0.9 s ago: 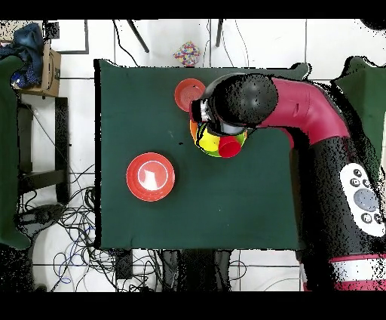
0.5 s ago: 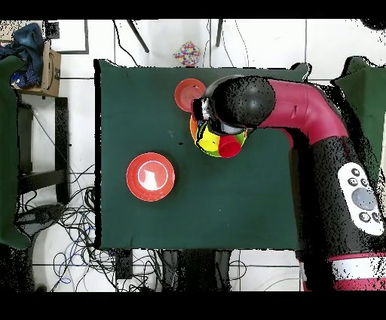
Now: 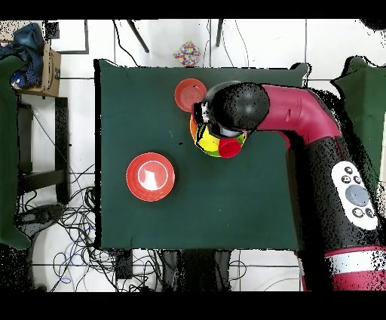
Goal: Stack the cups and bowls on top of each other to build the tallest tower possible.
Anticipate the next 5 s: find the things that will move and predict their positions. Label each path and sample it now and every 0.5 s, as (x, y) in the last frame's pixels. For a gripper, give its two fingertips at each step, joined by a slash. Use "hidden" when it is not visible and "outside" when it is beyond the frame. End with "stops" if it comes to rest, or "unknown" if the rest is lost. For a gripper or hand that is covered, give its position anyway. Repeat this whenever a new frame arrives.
gripper: (212, 110)/(212, 110) (211, 115)/(211, 115) (215, 121)/(215, 121) (217, 124)/(217, 124) (217, 124)/(217, 124) (215, 127)/(215, 127) (213, 131)/(213, 131) (213, 132)/(213, 132) (208, 132)/(221, 131) (209, 131)/(222, 129) (210, 126)/(224, 125)

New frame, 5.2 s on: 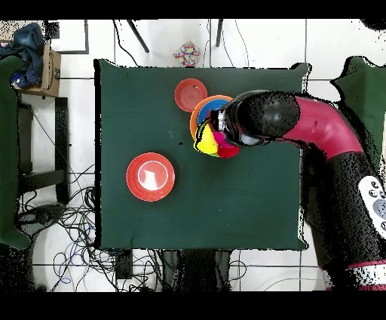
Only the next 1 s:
gripper: (216, 121)/(229, 121) (238, 108)/(251, 110) (255, 91)/(269, 94)

